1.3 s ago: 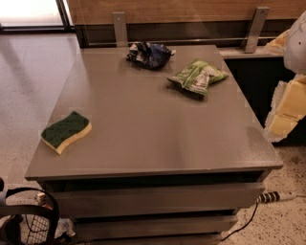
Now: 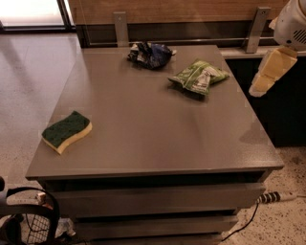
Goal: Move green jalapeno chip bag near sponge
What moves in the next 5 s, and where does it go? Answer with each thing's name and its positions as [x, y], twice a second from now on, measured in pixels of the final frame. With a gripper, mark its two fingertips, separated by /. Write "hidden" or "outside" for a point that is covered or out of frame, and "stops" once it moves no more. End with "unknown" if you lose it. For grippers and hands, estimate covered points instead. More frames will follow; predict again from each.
green jalapeno chip bag: [198, 77] [198, 77] [198, 77] [198, 77] [198, 77] [194, 77] [191, 76] [189, 73] [186, 72] [179, 74] [164, 82]
robot gripper: [253, 94]/[270, 27] [239, 94]/[256, 36] [224, 95]/[242, 46] [209, 96]/[228, 54] [197, 98]/[214, 59] [192, 94]/[203, 65] [191, 89]/[198, 68] [191, 84]/[195, 71] [190, 79]/[193, 70] [184, 79]/[187, 70] [171, 87]/[174, 76]

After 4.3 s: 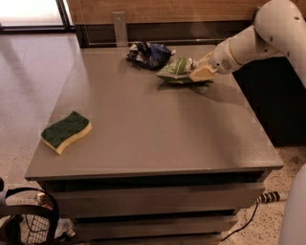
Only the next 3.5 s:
green jalapeno chip bag: [184, 72] [169, 80] [154, 87] [135, 97] [117, 112] [105, 127] [104, 129] [102, 127]
robot gripper: [188, 77]/[191, 68] [176, 84]/[178, 74] [163, 92]/[165, 81] [147, 100]/[148, 88] [132, 111]/[130, 98] [124, 122]/[118, 107] [121, 123]/[115, 108] [120, 121]/[114, 106]

